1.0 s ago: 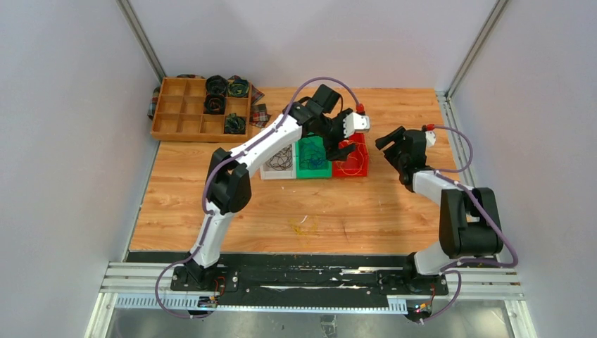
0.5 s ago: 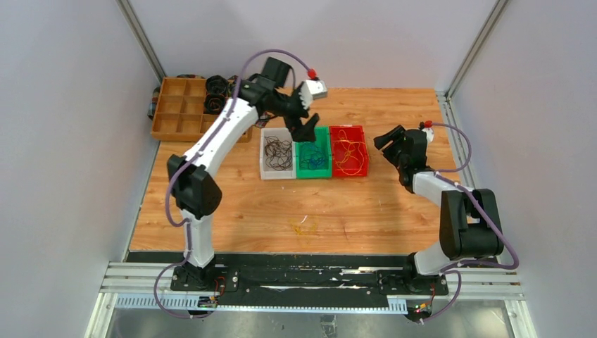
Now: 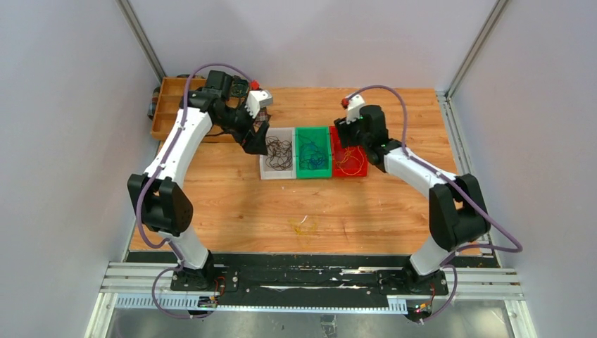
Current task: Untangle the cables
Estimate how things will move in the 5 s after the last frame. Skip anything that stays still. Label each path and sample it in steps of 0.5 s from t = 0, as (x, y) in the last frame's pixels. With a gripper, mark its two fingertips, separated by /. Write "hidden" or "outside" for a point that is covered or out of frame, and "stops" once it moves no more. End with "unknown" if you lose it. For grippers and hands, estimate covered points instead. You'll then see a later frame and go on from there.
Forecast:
robot's left gripper: (256, 136)/(268, 152) (247, 134)/(260, 149) (243, 132)/(256, 149) (240, 129)/(254, 148) (238, 132)/(252, 151) (237, 133)/(251, 152) (236, 133)/(250, 153) (236, 136)/(249, 155) (235, 139)/(248, 159) (233, 147)/(245, 167) (232, 148)/(245, 168)
robot's right gripper: (339, 134)/(354, 127) (347, 145)/(354, 136) (354, 138)/(354, 137) (348, 120)/(348, 119) (347, 138)/(347, 138) (351, 149)/(351, 148) (345, 135)/(345, 135) (343, 144)/(351, 138) (346, 122)/(367, 114) (305, 188)/(321, 176) (291, 225)/(295, 219)

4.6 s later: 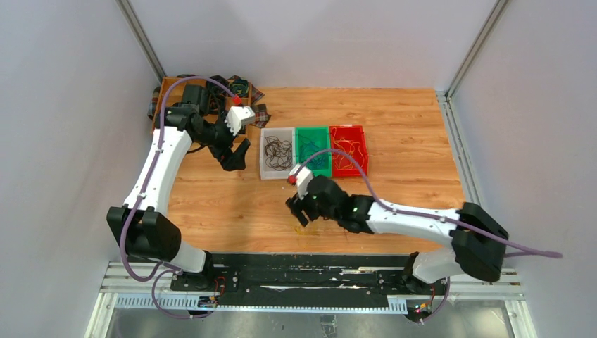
thin yellow cable: (303, 227) (297, 216) (291, 205) (297, 191) (329, 167) (349, 151) stops
robot's left gripper: (233, 147)/(245, 167) (232, 149)/(244, 169) (252, 164)/(260, 184) (265, 170)/(267, 192) (249, 157)/(260, 174) (237, 152)/(252, 167) (228, 143)/(247, 157) (223, 162)/(245, 169) (220, 148)/(243, 153) (215, 171)/(239, 176) (213, 162)/(237, 166)
robot's right gripper: (292, 211)/(305, 196) (293, 221)/(294, 220) (286, 187)/(286, 187) (287, 171)/(288, 171) (341, 128)/(341, 128) (342, 133)/(360, 131) (384, 130)/(408, 132) (438, 187)/(457, 203) (431, 182)/(450, 197) (423, 178)/(445, 192) (403, 172)/(428, 177)

